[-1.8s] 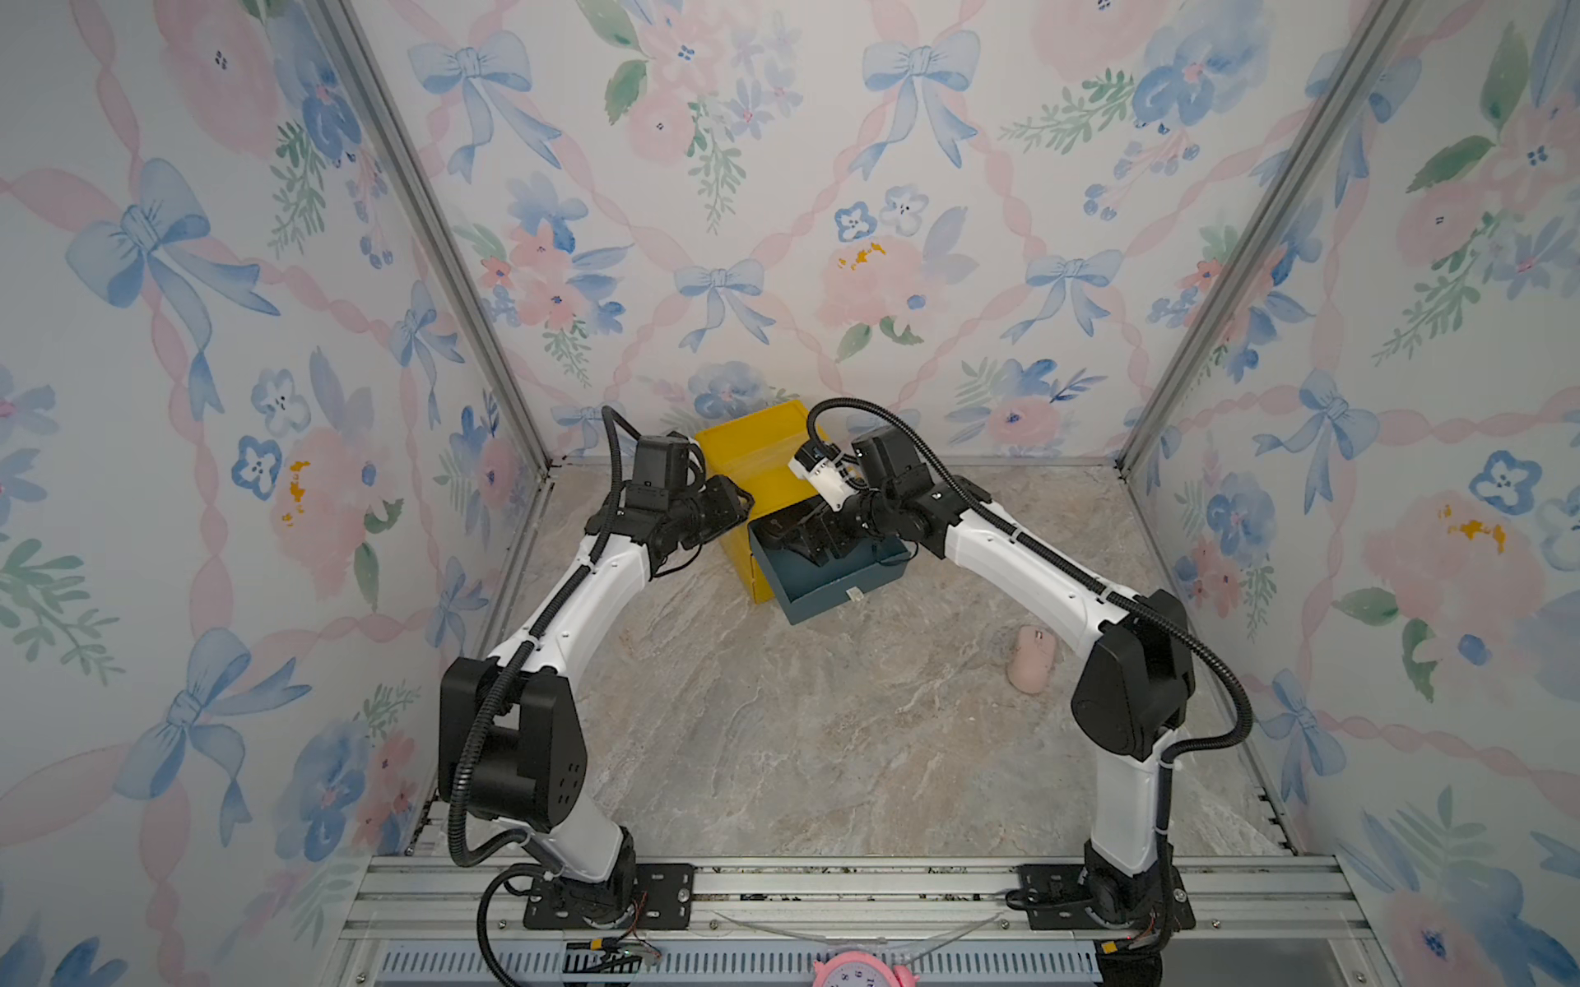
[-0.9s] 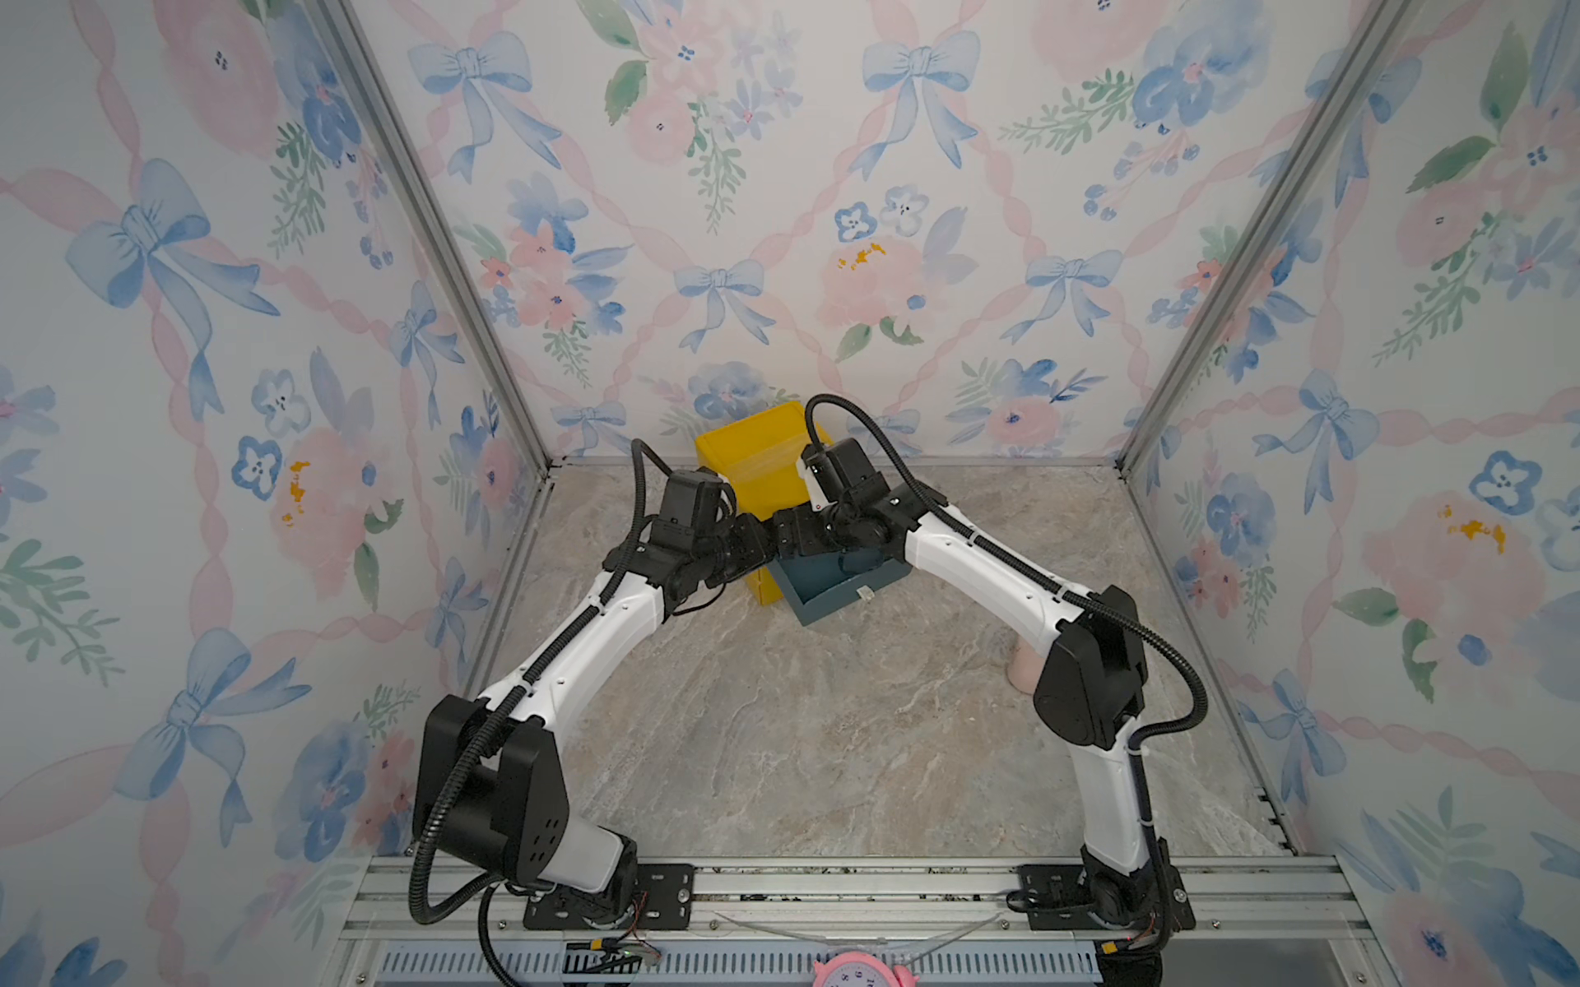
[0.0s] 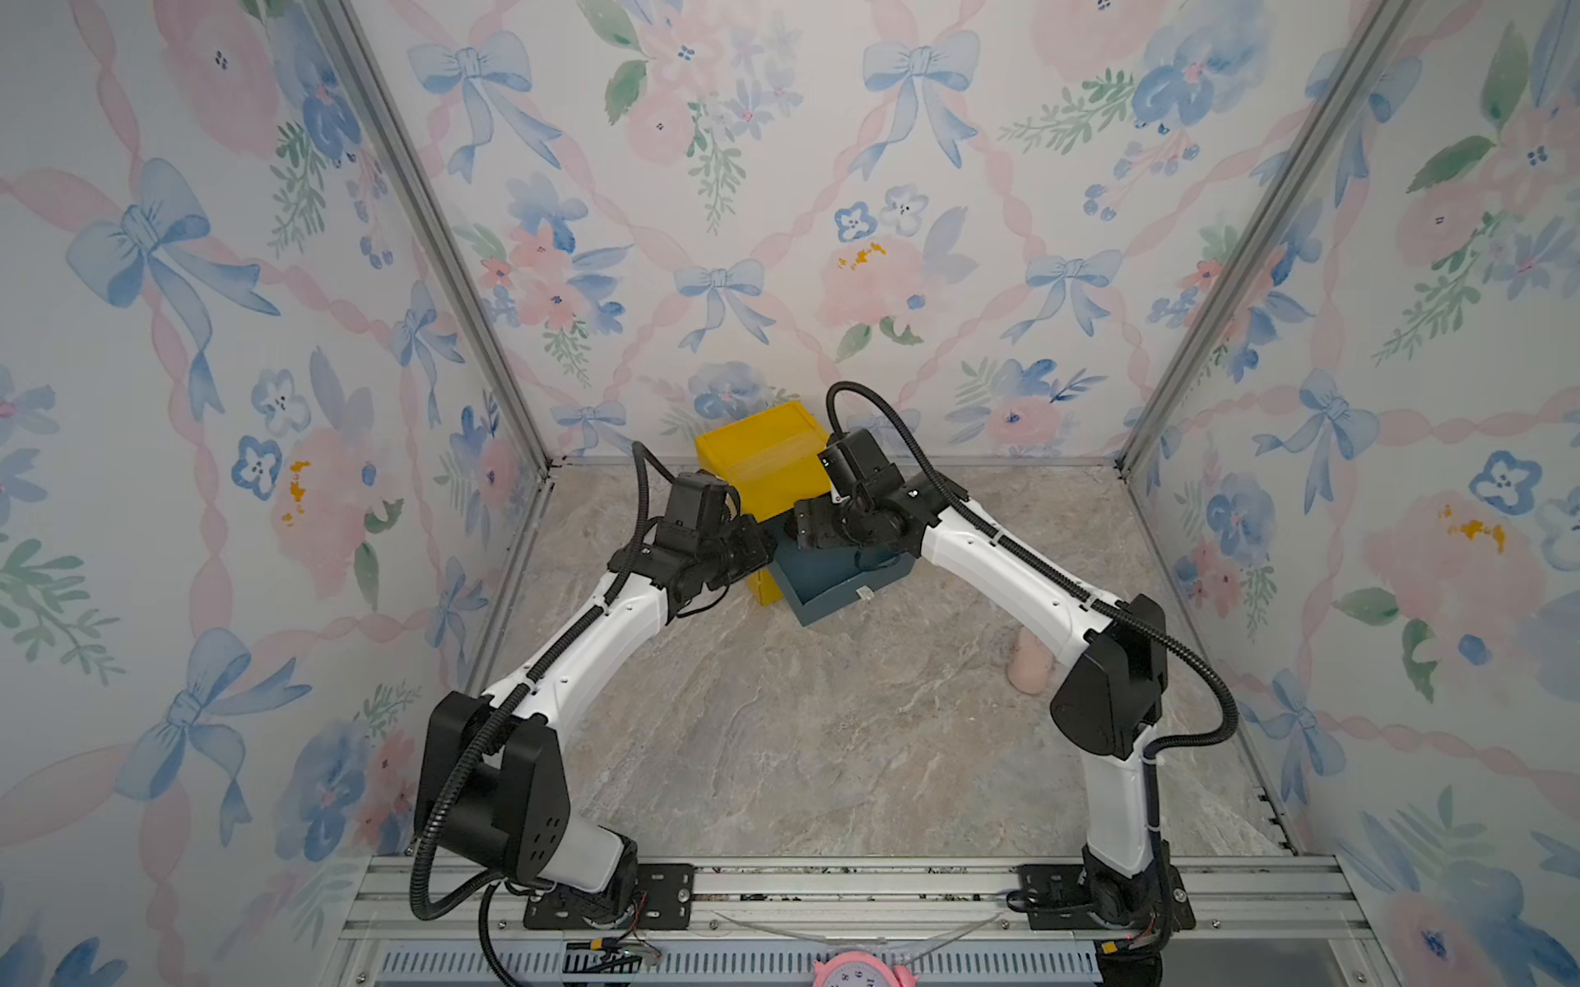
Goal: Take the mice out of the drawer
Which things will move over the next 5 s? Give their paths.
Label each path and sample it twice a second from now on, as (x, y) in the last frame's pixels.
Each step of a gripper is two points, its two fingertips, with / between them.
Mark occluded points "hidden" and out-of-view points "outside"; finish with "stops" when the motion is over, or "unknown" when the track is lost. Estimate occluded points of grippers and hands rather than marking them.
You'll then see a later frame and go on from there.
robot's right gripper: (800, 526)/(857, 520) (794, 520)/(853, 525) (817, 520)/(875, 524) (807, 509)/(866, 515) (787, 522)/(839, 514) (797, 510)/(853, 508) (791, 505)/(836, 500) (799, 517)/(834, 506) (792, 498)/(844, 487) (798, 513)/(834, 503) (796, 517)/(828, 510)

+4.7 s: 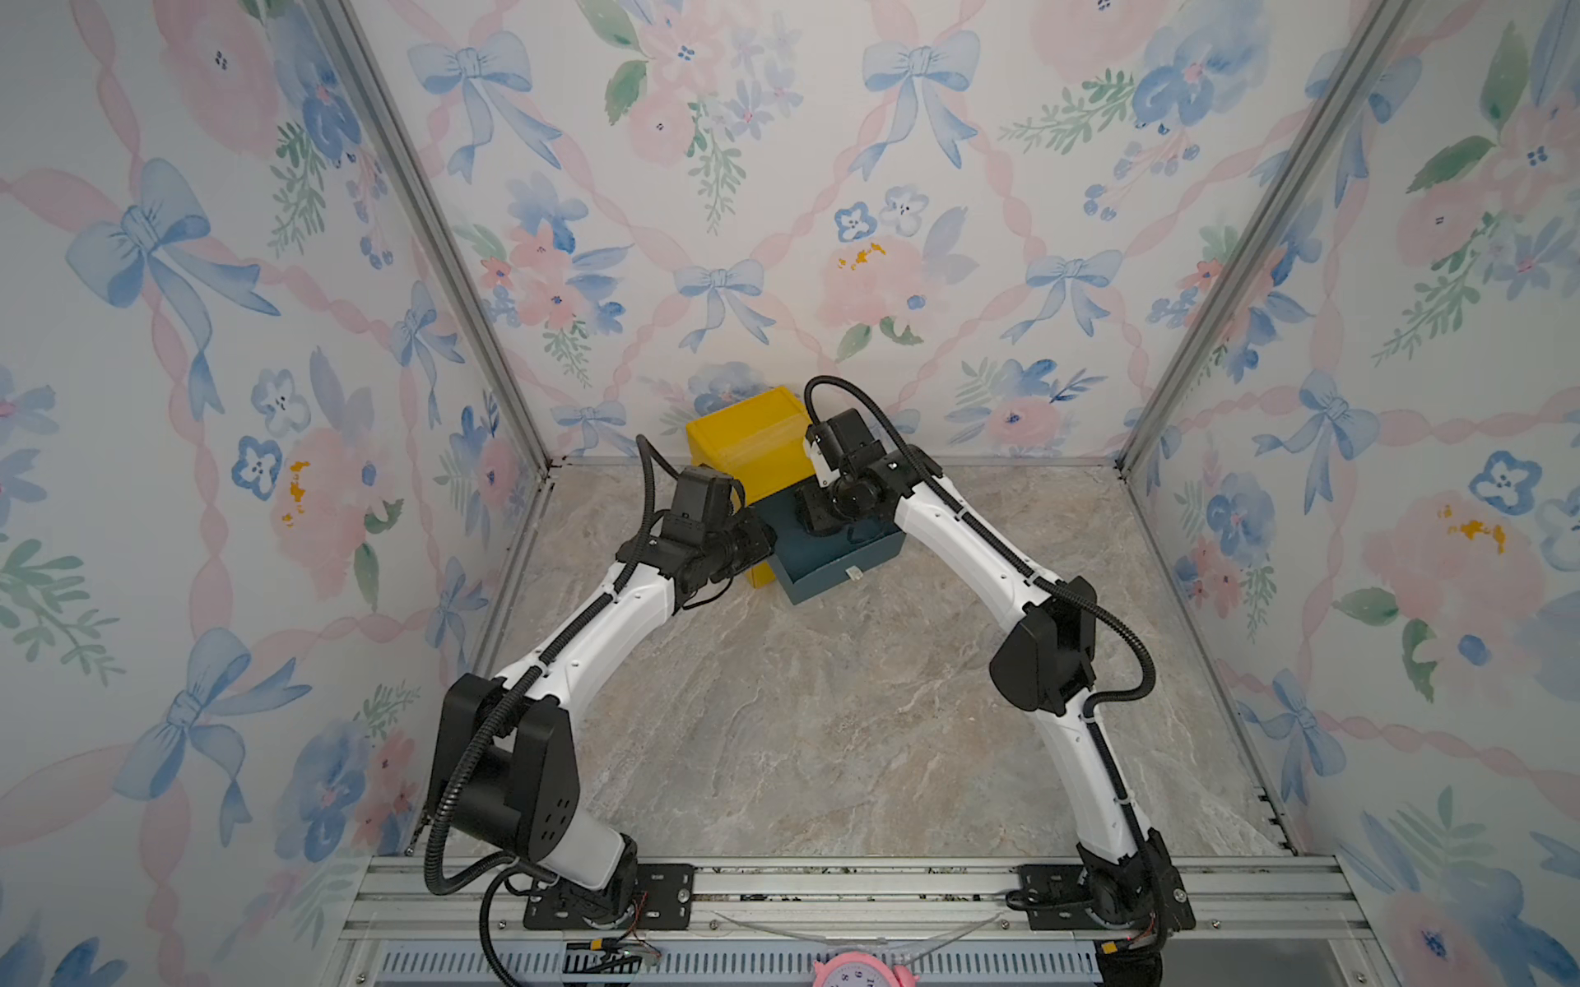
teal drawer: (827, 531) (827, 531) (827, 531) (827, 531) (827, 531) (827, 531) (797, 498) (770, 464) (770, 464) (768, 464) (758, 459)
black mouse: (812, 511) (820, 509) (937, 524) (967, 611) (960, 644) stops
robot's left gripper: (763, 544)/(777, 535) (763, 544)/(777, 535) (763, 544)/(777, 535) (762, 545)/(777, 535) (762, 545)/(778, 535) (756, 544)/(775, 532) (725, 523)/(748, 507) (711, 517)/(734, 502) (724, 524)/(748, 510) stops
robot's right gripper: (800, 514)/(831, 506) (799, 514)/(830, 508) (901, 524)/(934, 524) (959, 629)/(993, 637) (942, 636)/(984, 645) (907, 584)/(937, 590) (837, 531)/(866, 536) (799, 499)/(832, 504) (801, 541)/(838, 537) (785, 531)/(819, 517) (779, 525)/(807, 511)

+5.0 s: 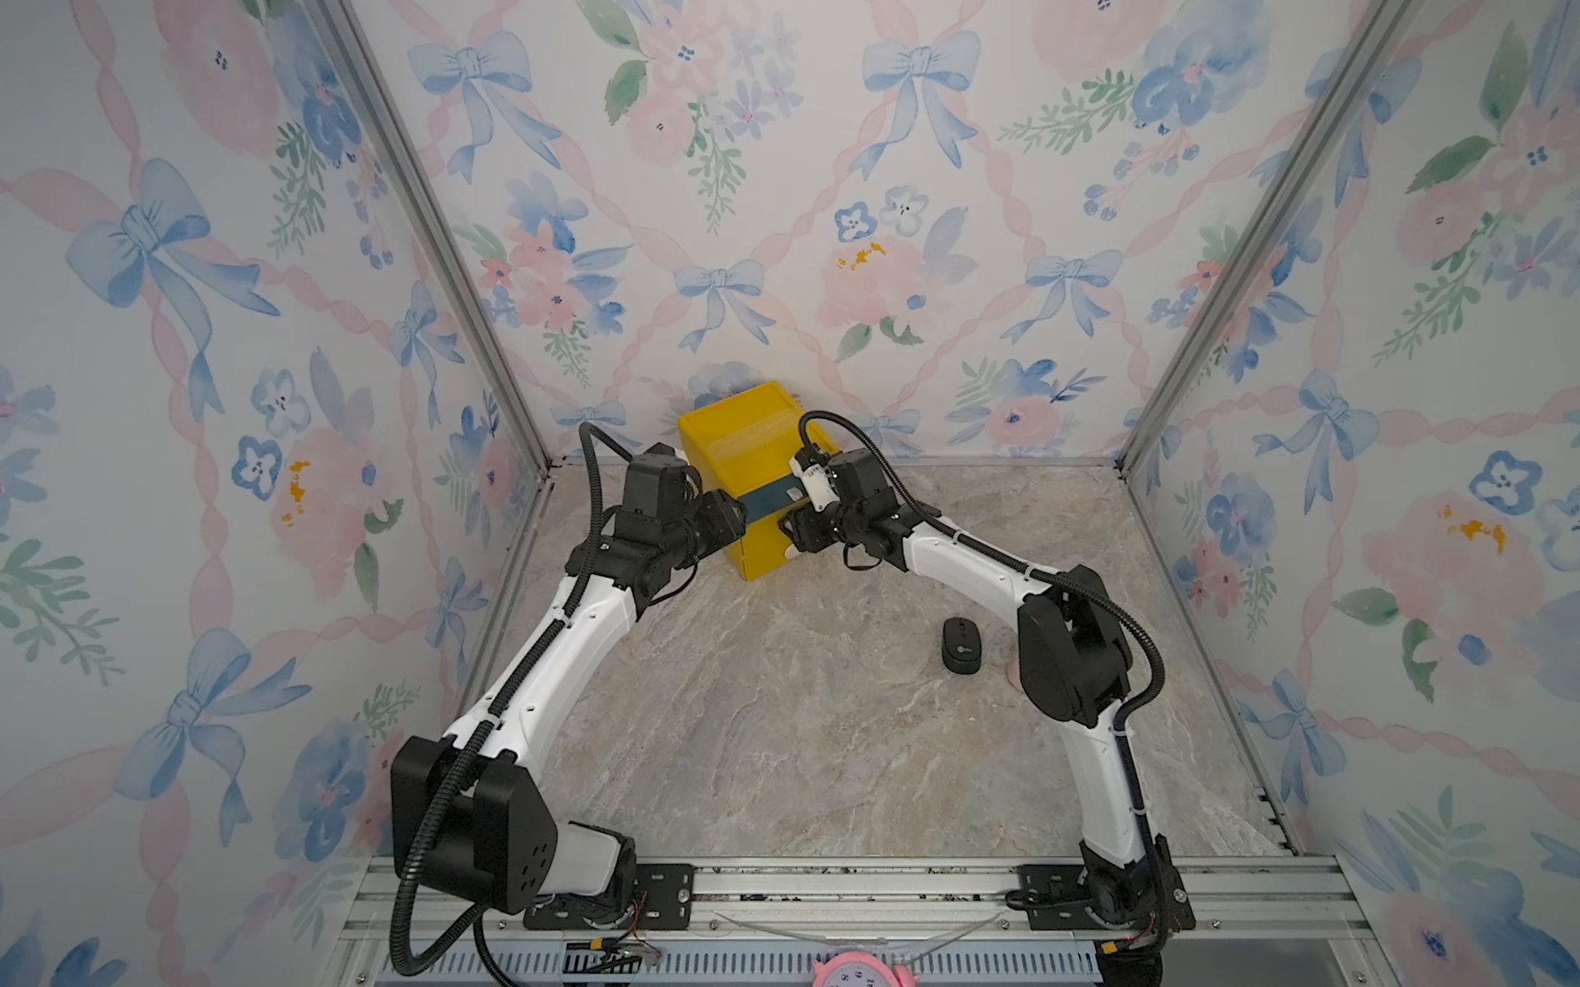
yellow drawer cabinet: (755, 476) (750, 474) (752, 474) (762, 474) (778, 474) (797, 476) (820, 482) (839, 487) stops
teal drawer: (758, 459) (753, 456) (755, 456) (766, 457) (782, 458) (803, 462) (829, 468) (849, 474) stops
yellow drawer: (763, 498) (758, 496) (760, 496) (769, 497) (784, 498) (802, 500) (826, 505) (844, 509) stops
robot's left gripper: (722, 524)/(746, 509) (722, 524)/(746, 509) (683, 500)/(714, 481) (656, 439)/(693, 417) (691, 410)/(721, 395) (743, 432)/(771, 424) (759, 453)/(791, 446) (768, 456)/(799, 450) (743, 482)/(775, 473) (773, 504)/(806, 484) (782, 508)/(811, 483)
robot's right gripper: (779, 525)/(807, 511) (777, 522)/(801, 510) (778, 520)/(797, 510) (785, 527)/(802, 520) (788, 542)/(813, 531) (814, 556)/(845, 543) (826, 560)/(862, 548) (835, 528)/(869, 522) (763, 572)/(797, 561) (893, 555)/(925, 564) (889, 533)/(898, 562)

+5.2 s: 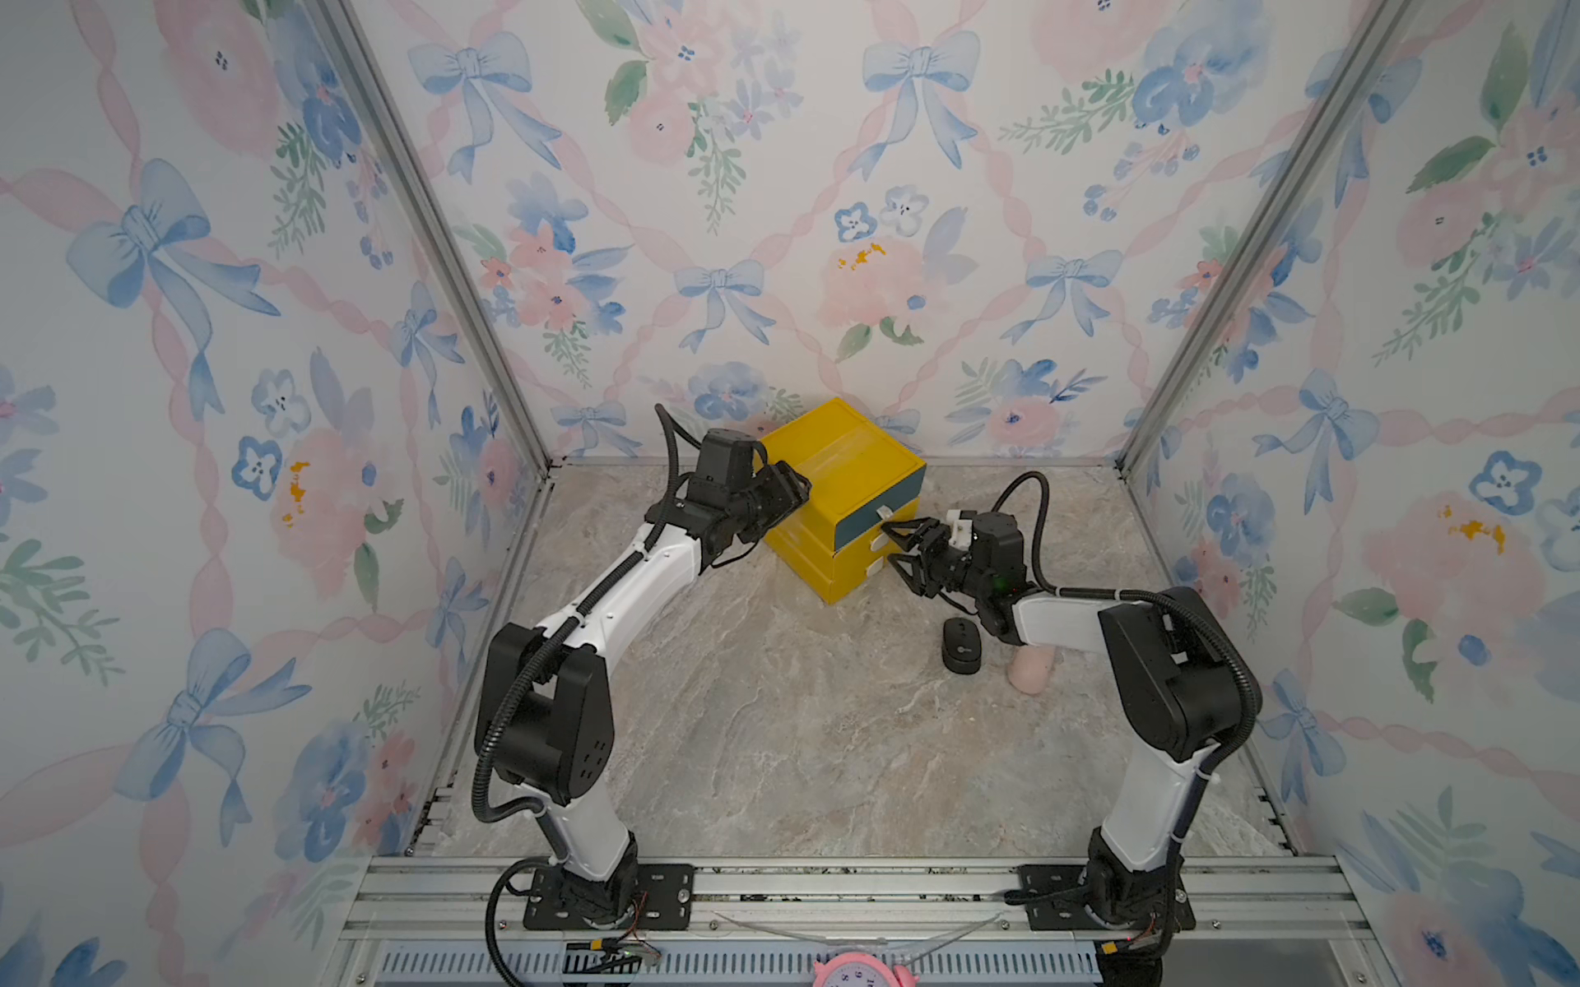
yellow drawer: (842, 513) (842, 513) (842, 513) (842, 513) (842, 513) (842, 513) (844, 514) (847, 516) (860, 527) (873, 539) (886, 550)
robot's right gripper: (885, 527)/(890, 555) (877, 526)/(879, 549) (876, 530)/(877, 545) (871, 549)/(873, 563) (876, 541)/(886, 563) (879, 541)/(894, 566) (884, 539)/(901, 564) (878, 526)/(896, 552) (880, 533)/(899, 557) (912, 561)/(934, 583) (947, 570)/(976, 593)

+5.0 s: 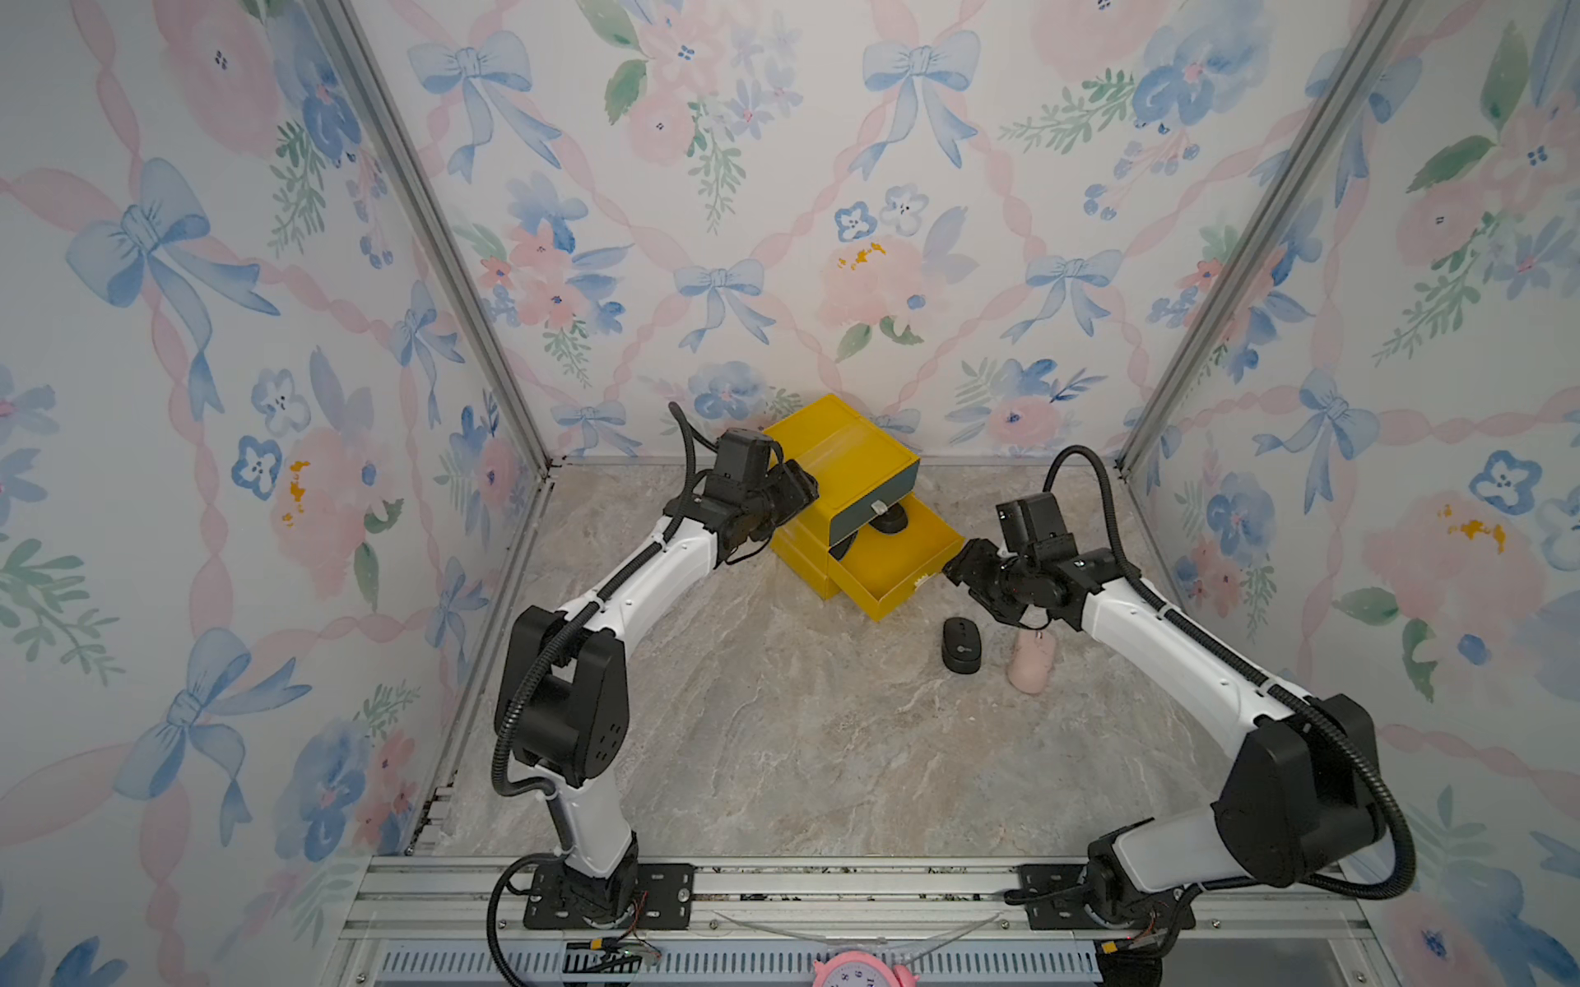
teal drawer: (844, 476) (838, 474) (825, 470) (821, 473) stops
yellow drawer: (886, 550) (880, 548) (863, 546) (856, 553) (853, 563) (850, 573) (850, 575) (852, 575) (852, 574) stops
robot's left gripper: (786, 508)/(817, 483) (772, 517)/(806, 490) (793, 586)/(829, 565) (765, 593)/(800, 569) (745, 588)/(778, 563) (766, 591)/(800, 570) (793, 597)/(817, 584) (800, 602)/(816, 594) stops
robot's right gripper: (947, 570)/(976, 593) (903, 506)/(935, 512) (864, 546)/(892, 542) (832, 574)/(861, 565) (816, 597)/(847, 588) (838, 583)/(874, 579) (827, 545)/(863, 551) (828, 545)/(858, 552) (819, 544)/(851, 554) (821, 562)/(853, 574) (813, 545)/(843, 559)

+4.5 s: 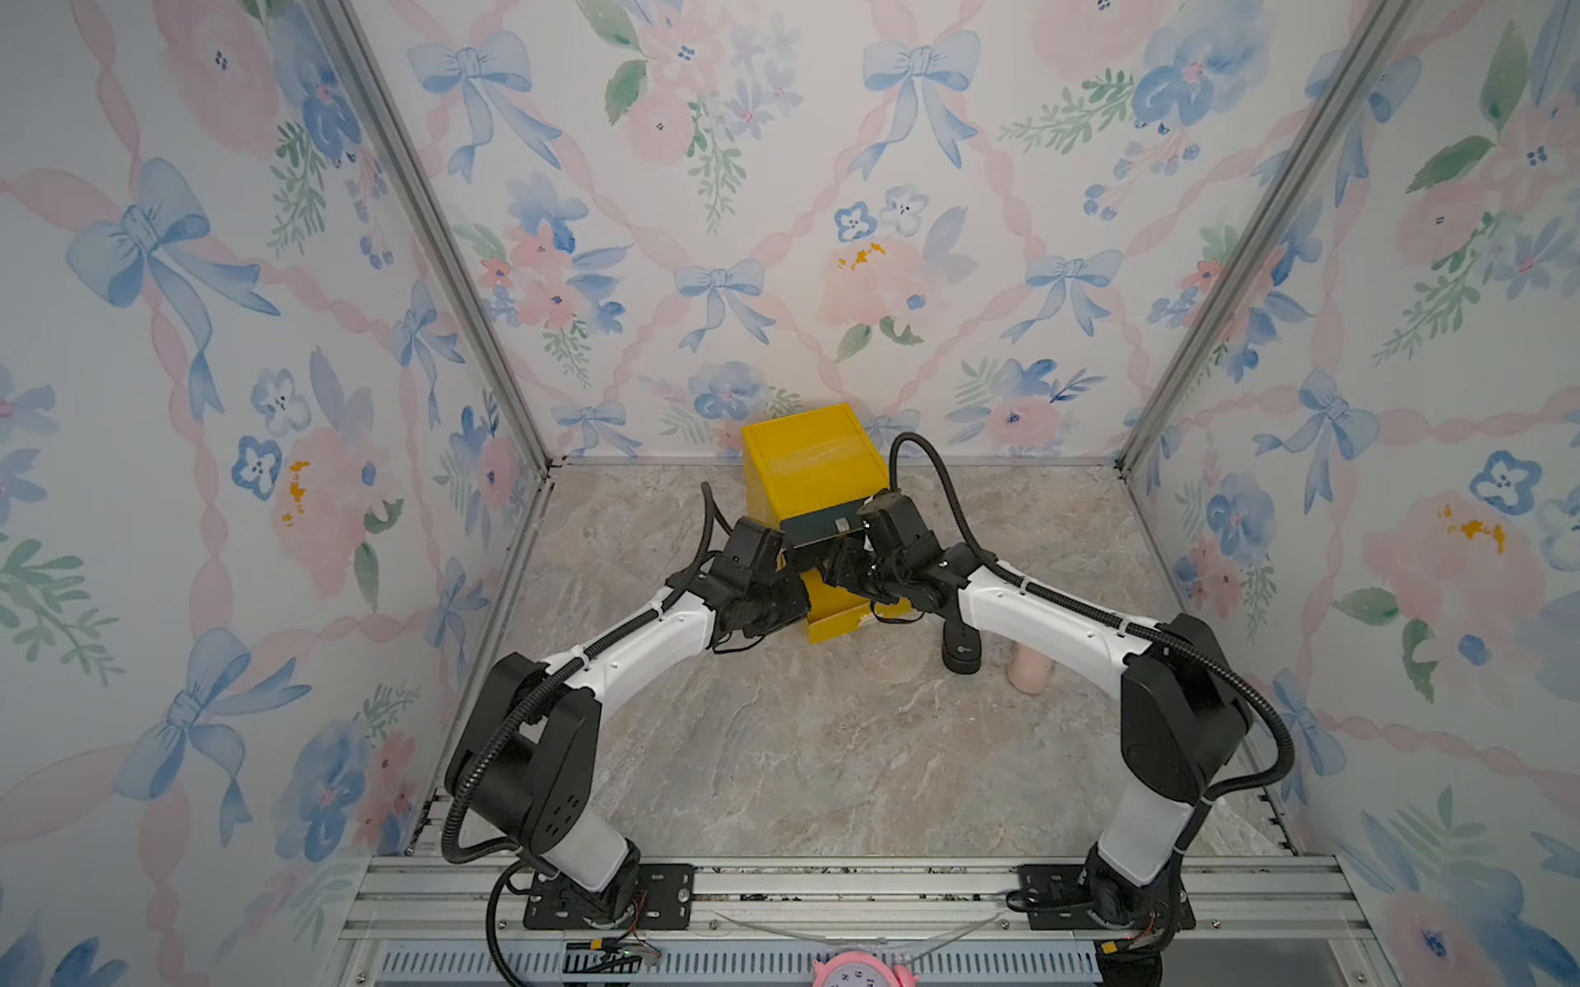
yellow drawer cabinet: (817, 498) (805, 492) (806, 495) (805, 496) (813, 502) (811, 499) (809, 497) (808, 495) (807, 493) (800, 489) (783, 476)
teal drawer: (820, 481) (809, 475) (811, 478) (810, 479) (818, 487) (816, 485) (814, 482) (813, 479) (812, 476) (805, 471) (787, 456)
yellow drawer: (852, 572) (843, 564) (846, 567) (845, 568) (852, 579) (852, 578) (851, 575) (850, 573) (849, 570) (847, 563) (829, 548)
robot's right gripper: (821, 562)/(853, 574) (813, 545)/(843, 559) (826, 548)/(857, 559) (831, 561)/(864, 564) (836, 581)/(870, 580) (828, 565)/(863, 572) (818, 543)/(849, 559) (810, 545)/(839, 560) (834, 552)/(864, 560) (811, 545)/(842, 553) (801, 541)/(829, 547)

